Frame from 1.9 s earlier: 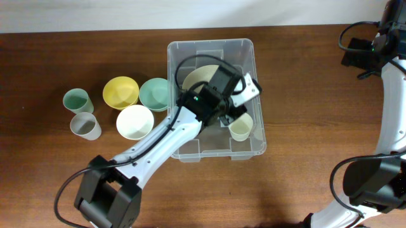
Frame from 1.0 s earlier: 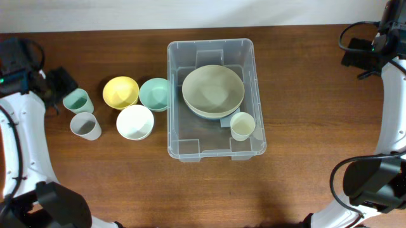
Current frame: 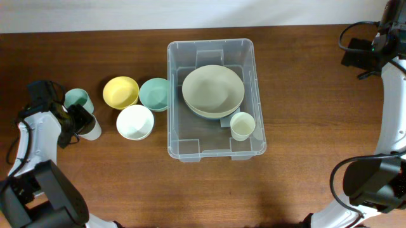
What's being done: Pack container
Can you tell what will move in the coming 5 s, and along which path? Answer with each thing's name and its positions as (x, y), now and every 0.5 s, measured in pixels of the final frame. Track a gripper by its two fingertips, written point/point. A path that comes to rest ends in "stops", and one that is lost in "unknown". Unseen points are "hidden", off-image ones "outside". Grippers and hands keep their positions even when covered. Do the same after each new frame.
grey cup: (86, 126) (90, 124) (97, 119) (118, 96) (220, 81) (245, 109) (242, 125) stops
robot's left gripper: (69, 135)/(87, 119) (80, 131)/(83, 128) (93, 134)/(93, 134) (95, 85)/(95, 85) (218, 76)/(219, 77) (235, 101)/(236, 101) (230, 101)/(235, 104) (179, 72)/(191, 76) (56, 82)/(79, 70) (48, 109)/(68, 94) (65, 113)/(76, 105)

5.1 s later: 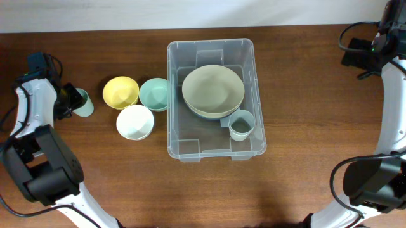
green cup: (78, 103) (82, 101) (93, 65) (170, 80) (233, 97) (238, 109) (240, 114) (240, 120) stops
robot's left gripper: (66, 110)/(74, 104) (69, 104)/(69, 104) (82, 66)/(82, 66) (186, 69)/(186, 69) (226, 94)/(226, 94) (226, 101)/(226, 101) (228, 104)/(233, 106) (182, 71)/(201, 75) (88, 60)/(109, 54) (92, 79)/(117, 70) (100, 91)/(121, 82)

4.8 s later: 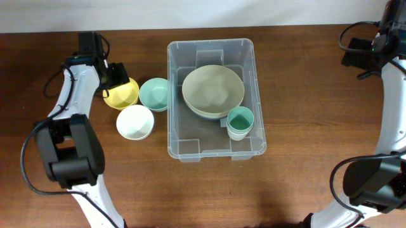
yellow bowl: (121, 93) (122, 91) (124, 89) (116, 91) (128, 98) (159, 106) (190, 114) (195, 131) (196, 135) stops
robot's left gripper: (98, 86)/(122, 77) (103, 96)/(121, 88) (108, 97)/(119, 92) (109, 96)/(109, 96) (82, 79)/(82, 79) (161, 85)/(161, 85) (175, 111)/(175, 111) (184, 118)/(194, 121) (140, 93)/(154, 91) (118, 92)/(137, 85) (134, 100)/(140, 98)

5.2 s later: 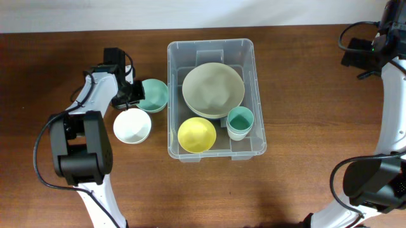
mint green bowl: (152, 96) (154, 88) (179, 96) (199, 119) (197, 131) stops
white bowl: (132, 126) (132, 126) (132, 126) (132, 126) (132, 126) (132, 126) (132, 126) (133, 126) (138, 121) (144, 84) (190, 105)
robot's left gripper: (137, 98)/(137, 98) (131, 84)/(131, 84) (162, 93)/(162, 93) (183, 113)/(187, 114) (151, 104)/(164, 104) (99, 121)/(129, 110) (106, 137)/(130, 125) (112, 137)/(130, 128) (121, 130)/(121, 130) (118, 90)/(118, 90) (173, 104)/(173, 104)

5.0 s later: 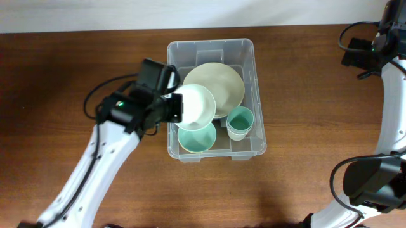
white bowl: (193, 107) (198, 114) (197, 122) (197, 131) (197, 134) stops
robot's left gripper: (174, 105)/(174, 105) (179, 111)/(181, 112) (168, 106)/(187, 106) (68, 82)/(101, 66) (58, 86)/(90, 67) stops
robot's right gripper: (352, 58)/(388, 69) (352, 58)/(388, 69) (352, 58)/(388, 69) (352, 58)/(388, 69) (352, 58)/(388, 69) (352, 58)/(388, 69) (352, 58)/(388, 69) (358, 55)/(395, 66) outside (358, 103)/(402, 116) (318, 124)/(354, 129)

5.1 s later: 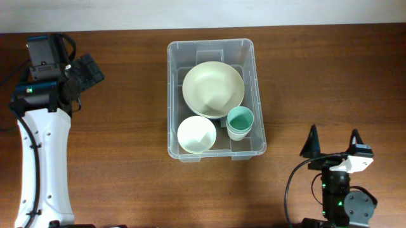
robot's left gripper: (58, 86)/(90, 68) (58, 86)/(90, 68) (58, 86)/(90, 68) (58, 86)/(90, 68) (58, 86)/(90, 68) (59, 90)/(92, 72) (31, 125)/(72, 100) (24, 182)/(64, 151) (49, 157)/(80, 135) (78, 146)/(108, 133) (95, 148)/(127, 141)
robot's right gripper: (314, 126)/(351, 130) (309, 129)/(345, 132) (297, 137)/(330, 139) stops

